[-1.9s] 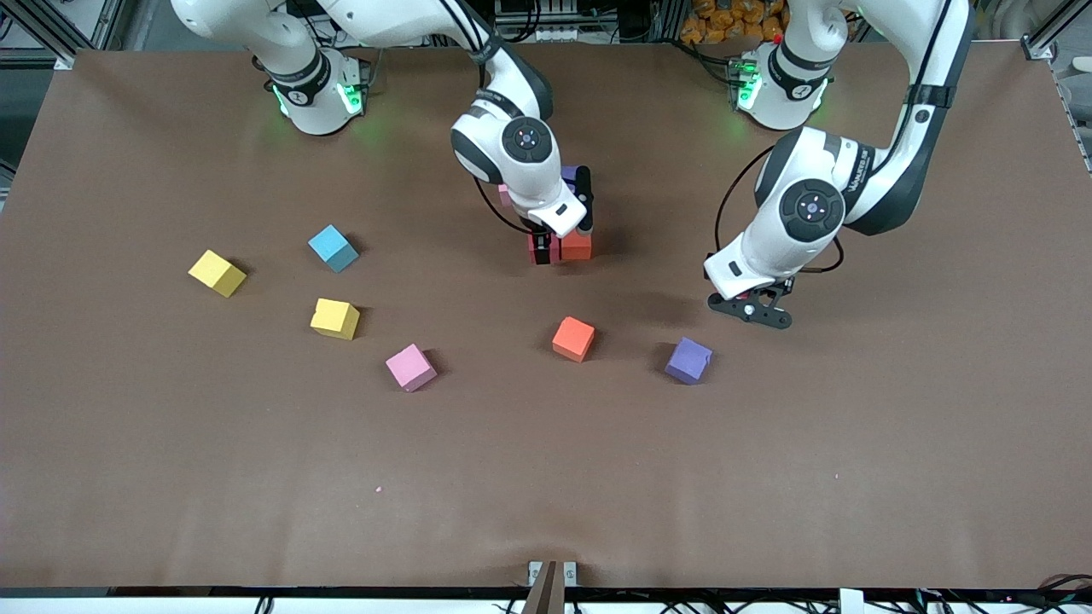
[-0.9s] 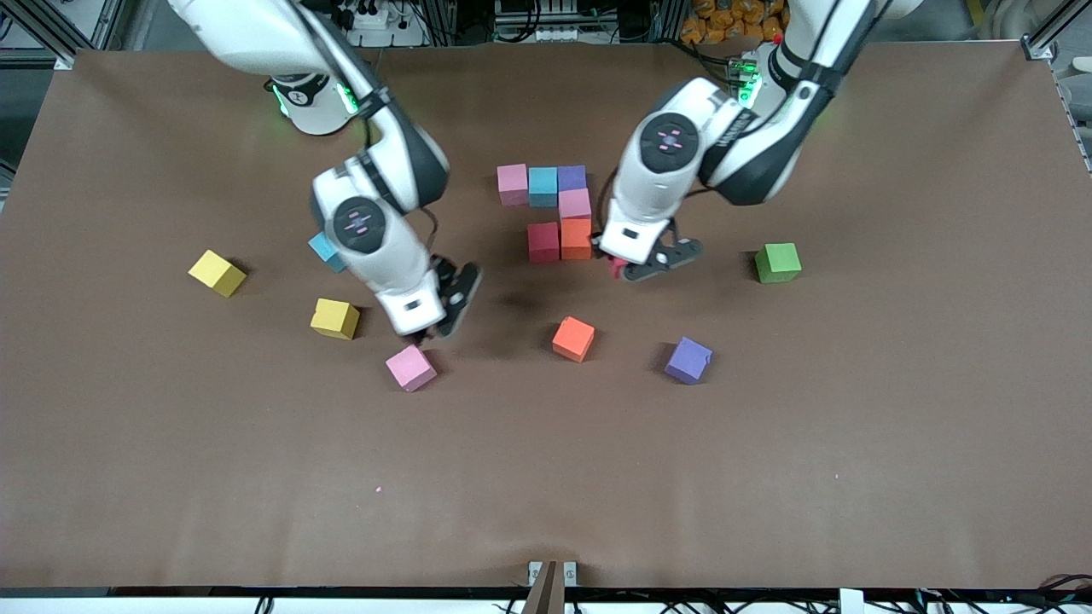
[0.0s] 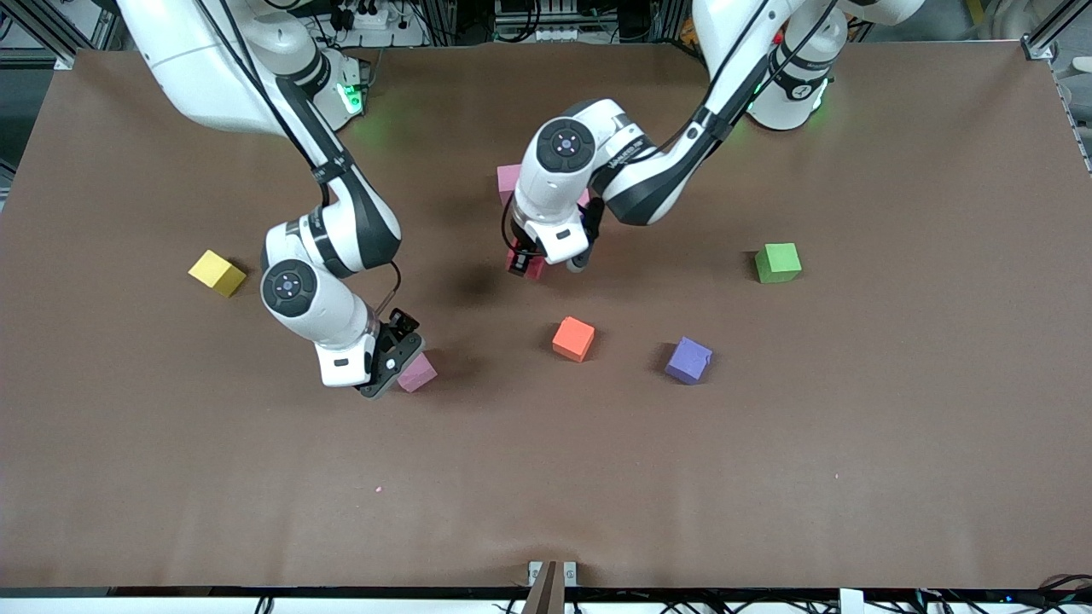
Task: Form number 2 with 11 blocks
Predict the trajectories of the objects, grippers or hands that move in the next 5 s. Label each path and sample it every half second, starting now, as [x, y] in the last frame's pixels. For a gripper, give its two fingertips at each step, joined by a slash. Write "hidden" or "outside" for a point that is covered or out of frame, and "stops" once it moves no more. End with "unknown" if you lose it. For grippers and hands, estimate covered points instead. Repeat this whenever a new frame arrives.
red block: [526, 261] [515, 258] [504, 254] [498, 251] [506, 247] stops
pink block: [409, 367] [409, 367] [409, 367] [409, 367] [409, 367] [409, 367] [409, 367] [415, 365] [421, 361] [433, 355] [460, 338]
robot's left gripper: [517, 267]/[525, 242] [495, 259]/[498, 234] [493, 265]/[491, 242] [494, 261]/[493, 237] [502, 256]/[501, 234] [507, 255]/[506, 233] [509, 256]/[509, 234] [510, 258]/[510, 233] [509, 263]/[509, 225] [515, 268]/[520, 229] [554, 321]/[567, 282]
robot's right gripper: [378, 378]/[411, 343] [388, 384]/[424, 354] [391, 386]/[428, 358] [399, 381]/[425, 364] [395, 378]/[421, 361] [392, 371]/[418, 354] [391, 371]/[418, 354] [397, 367]/[424, 352] [403, 363]/[431, 349] [413, 355]/[442, 345] [439, 344]/[468, 337]

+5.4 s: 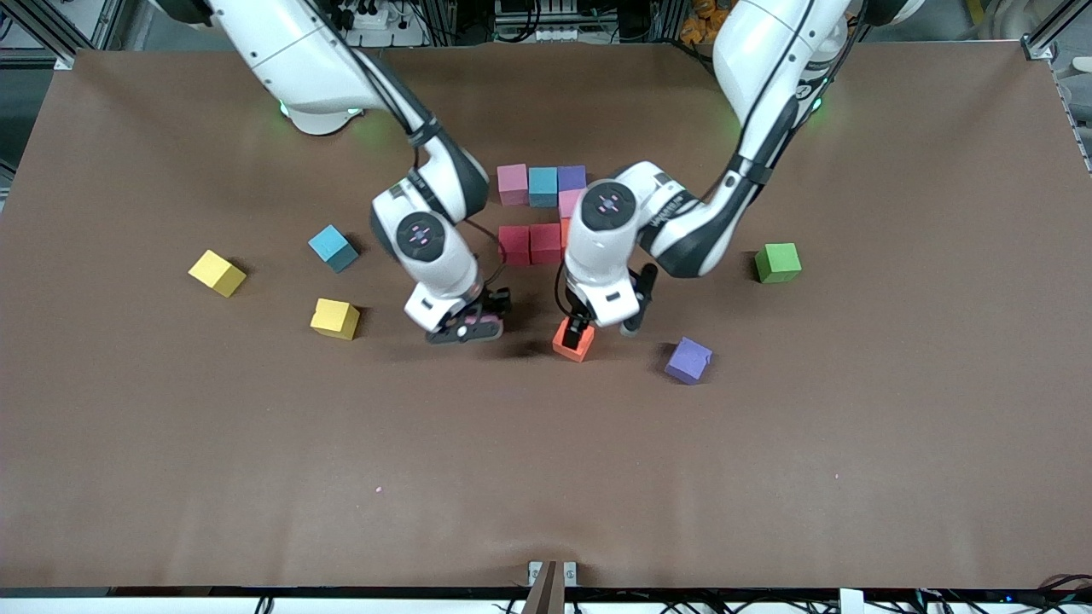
pink block: [486, 319] [514, 283] [515, 278] stops
robot's left gripper: [573, 343]/[587, 302] [582, 356]/[601, 315] [579, 361]/[600, 320] [574, 360]/[595, 320] [568, 356]/[589, 316] [565, 354]/[587, 314] [565, 354]/[587, 315] [565, 357]/[585, 318] [566, 352]/[581, 325] [555, 341]/[570, 321] [536, 328]/[555, 311]
robot's right gripper: [469, 320]/[497, 316] [498, 289]/[526, 286] [496, 284]/[524, 281] [497, 282]/[525, 279] [501, 280]/[529, 277] [503, 278]/[531, 275] [503, 278]/[530, 275] [493, 281]/[536, 276] [465, 291]/[511, 290] [397, 311]/[442, 318] [350, 319]/[393, 332]

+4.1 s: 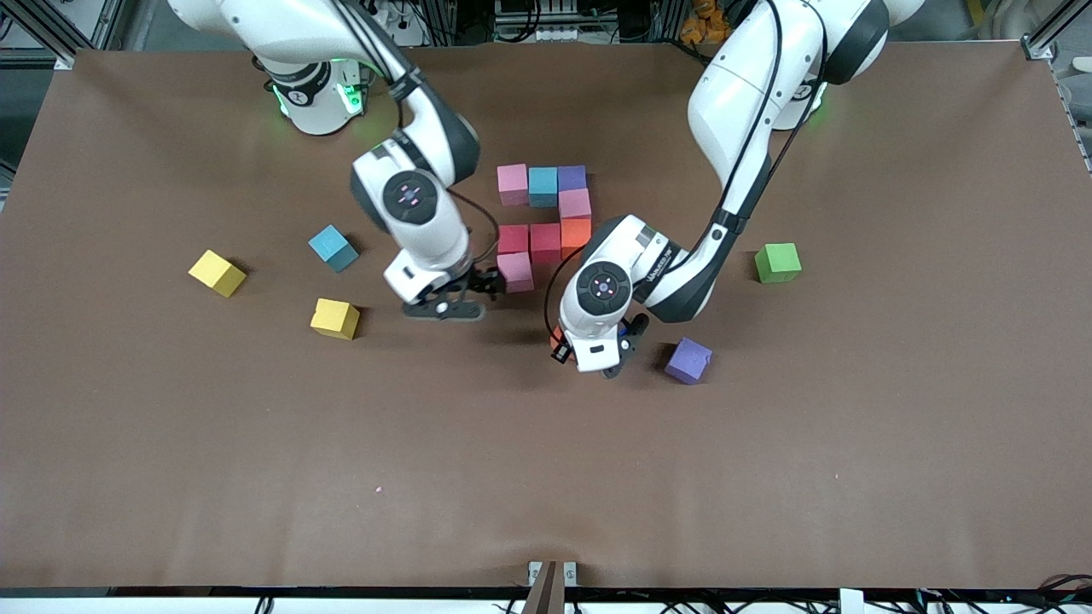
orange block: [570, 336] hidden hidden hidden hidden hidden [522, 302] [517, 302] stops
robot's left gripper: [565, 349]/[579, 326] [548, 336]/[564, 317] [533, 326]/[552, 310] [520, 314]/[543, 302] [517, 311]/[540, 302] [510, 308]/[535, 301] [506, 302]/[531, 298] [503, 301]/[529, 297] [507, 303]/[532, 299] [503, 302]/[528, 299] [494, 300]/[536, 295]
robot's right gripper: [446, 295]/[493, 296] [380, 315]/[424, 325] [341, 320]/[384, 331] [321, 315]/[365, 322] [300, 317]/[343, 321] [304, 315]/[346, 319] [313, 315]/[346, 318] [319, 318]/[345, 321] [335, 314]/[360, 318] stops

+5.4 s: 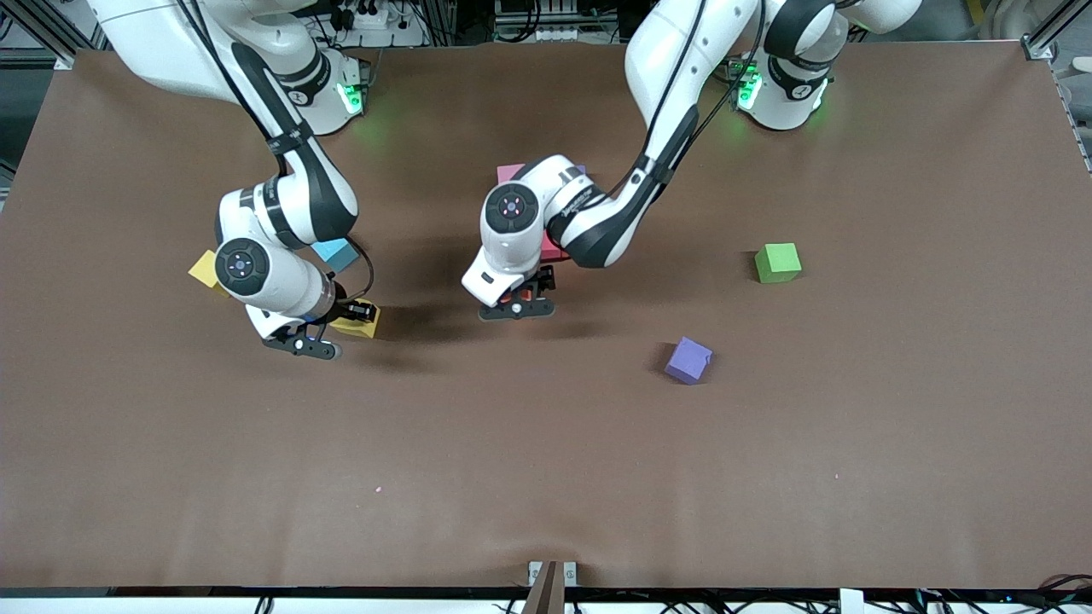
yellow block: [355, 319] [408, 308] [461, 296] [503, 292] [542, 290] [553, 295] [552, 298] stops
robot's left gripper: [490, 296]/[535, 292] [531, 309]/[581, 300] [634, 338]/[685, 337] [670, 338]/[720, 345] [684, 342]/[732, 353] [679, 341]/[725, 357] [670, 343]/[714, 359] [668, 346]/[711, 361] [672, 348]/[705, 361] [676, 351]/[700, 365] [678, 351]/[699, 371]
robot's right gripper: [341, 312]/[367, 317] [361, 307]/[386, 313] [440, 286]/[462, 299] [511, 280]/[529, 300] [542, 272]/[553, 296] [555, 275]/[560, 300] [554, 283]/[556, 308] [553, 283]/[556, 308] [550, 286]/[552, 311] stops

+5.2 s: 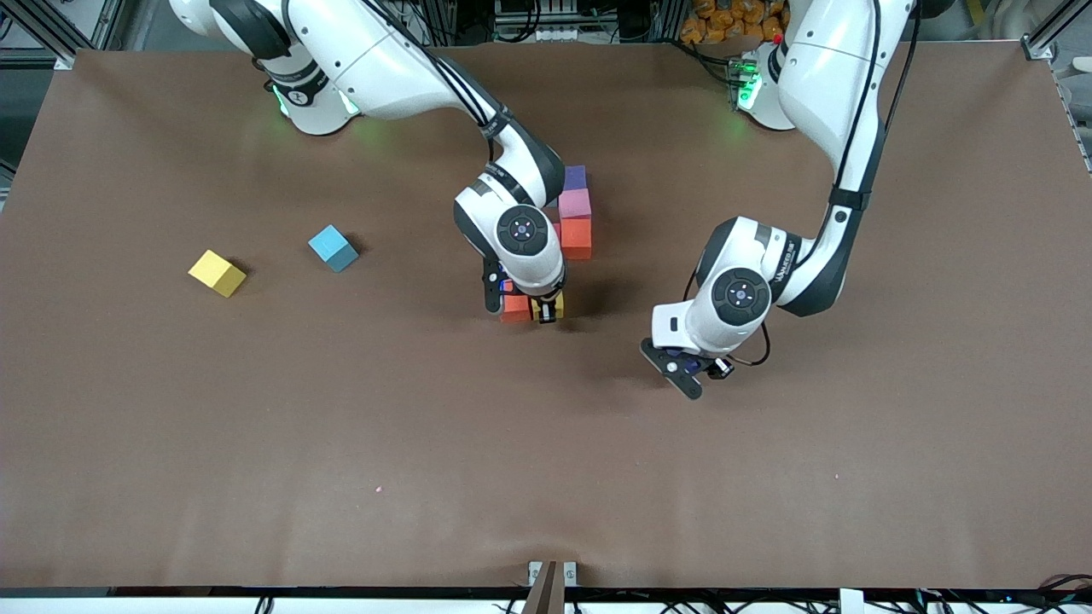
purple block: [688, 358] [677, 339] [663, 322] [650, 316] [639, 314] [629, 312] [615, 307] [603, 304] [590, 305] [583, 302] [577, 300]
robot's left gripper: [677, 346]/[698, 367] [668, 326]/[687, 349] [658, 308]/[675, 332] [647, 300]/[661, 325] [642, 297]/[655, 323] [638, 298]/[648, 324] [622, 291]/[630, 317] [613, 290]/[618, 316] [595, 293]/[599, 319] [586, 287]/[591, 313] [584, 285]/[588, 312]
robot's right gripper: [548, 287]/[550, 312] [547, 287]/[550, 311] [546, 282]/[549, 313] [543, 273]/[547, 315] [542, 269]/[546, 311] [513, 269]/[523, 314] [437, 291]/[459, 335] [329, 297]/[363, 337] [270, 300]/[315, 330] [258, 297]/[311, 309] [215, 296]/[268, 295]

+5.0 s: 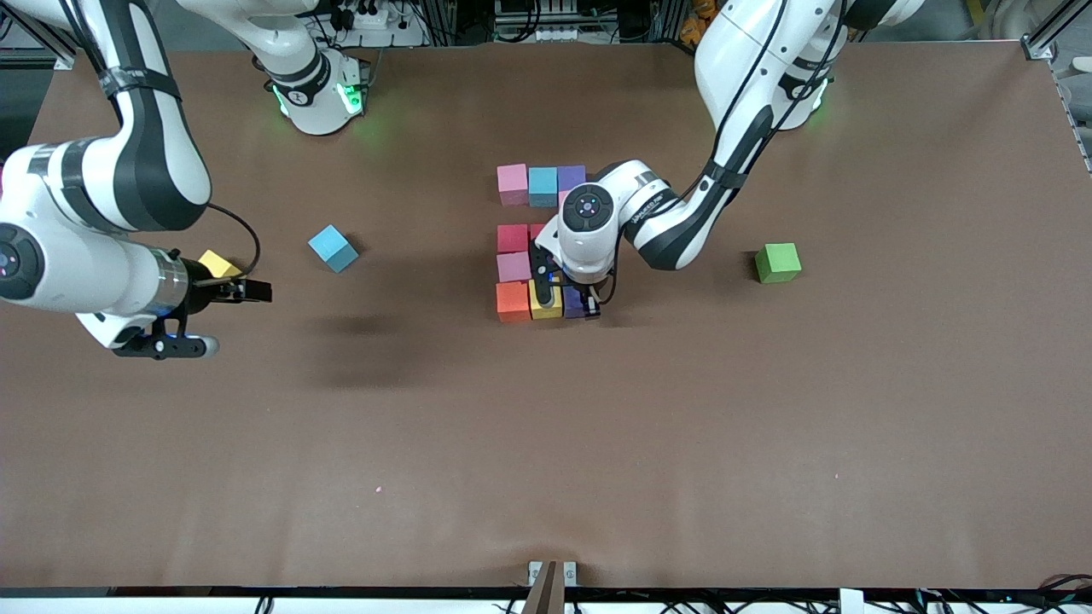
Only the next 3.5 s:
robot's left gripper: [584, 285]/[588, 312] [581, 278]/[586, 313] [569, 274]/[579, 314] [590, 282]/[607, 325] [668, 319]/[705, 363] [769, 338]/[829, 371] [843, 295]/[917, 302] [929, 238]/[1004, 230]
robot's right gripper: [216, 296]/[268, 295] [215, 283]/[267, 277] [154, 285]/[212, 278] [96, 269]/[162, 258] [67, 250]/[136, 237] [73, 231]/[141, 221] [43, 223]/[116, 213] [43, 222]/[117, 213]

